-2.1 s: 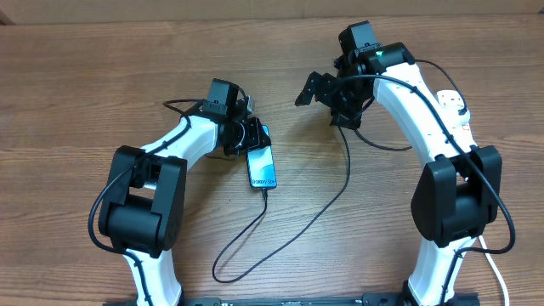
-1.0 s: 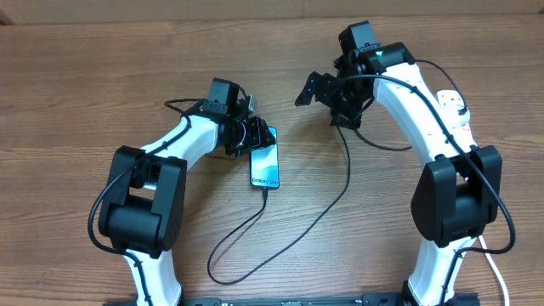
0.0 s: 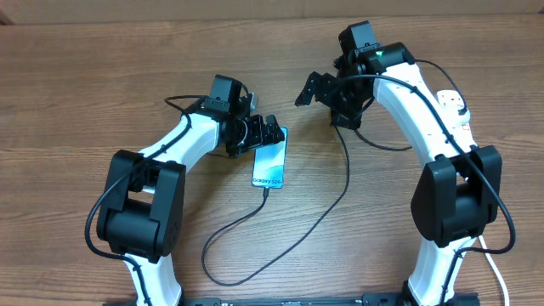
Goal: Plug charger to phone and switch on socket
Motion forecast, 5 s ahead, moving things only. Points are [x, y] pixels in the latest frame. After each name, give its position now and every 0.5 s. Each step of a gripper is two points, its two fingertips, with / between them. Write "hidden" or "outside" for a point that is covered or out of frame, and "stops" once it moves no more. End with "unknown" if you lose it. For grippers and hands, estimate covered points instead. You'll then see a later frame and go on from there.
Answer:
robot's left gripper: [252, 146]/[281, 137] [245, 151]/[277, 143] [208, 125]/[246, 128] [177, 109]/[229, 119] stops
robot's right gripper: [299, 104]/[331, 122] [299, 104]/[331, 122] [299, 104]/[331, 122] [299, 107]/[333, 125] [299, 107]/[333, 125] [299, 108]/[333, 126] [306, 103]/[341, 120] [388, 57]/[428, 80] [483, 67]/[524, 97] [482, 77]/[524, 103] [453, 104]/[490, 127]

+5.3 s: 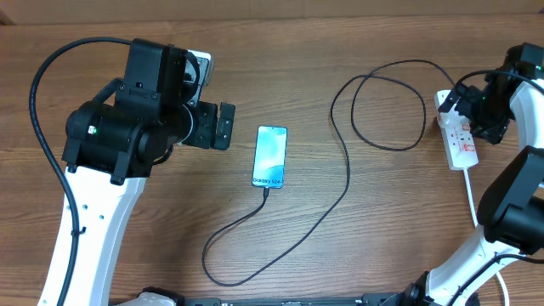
robot's right gripper: [442, 110]/[475, 133] [434, 108]/[467, 127] [435, 105]/[467, 123] [433, 107]/[466, 124] [434, 109]/[466, 127] [432, 108]/[464, 125] [430, 109]/[460, 127] [428, 114]/[456, 137] [455, 105]/[487, 131] [478, 107]/[516, 139] [485, 114]/[526, 148]

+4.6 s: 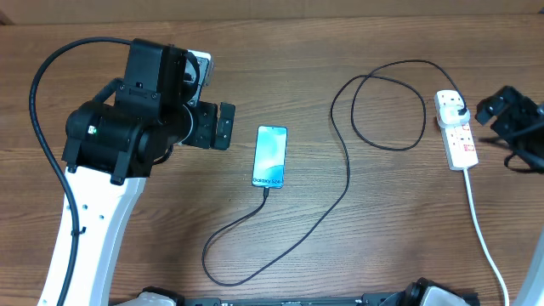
robot's left gripper: [178, 111]/[229, 121] [178, 111]/[229, 121] [178, 111]/[229, 121] [178, 111]/[229, 121] [178, 111]/[229, 121] [176, 112]/[227, 122] [179, 100]/[229, 113] [164, 105]/[219, 123] [162, 136]/[215, 157] [156, 155]/[208, 170] [154, 170]/[201, 179]

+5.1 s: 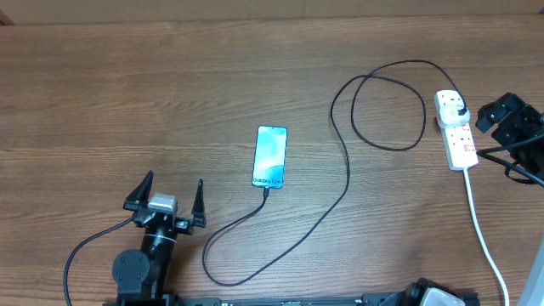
robot's right gripper: [483, 113]/[523, 147] [483, 113]/[523, 147] [483, 113]/[523, 147] [483, 113]/[523, 147] [483, 113]/[523, 147] [460, 94]/[502, 117] [395, 114]/[437, 114] [385, 166]/[425, 157] [376, 177]/[419, 168] [371, 180]/[416, 166] [371, 180]/[416, 166]

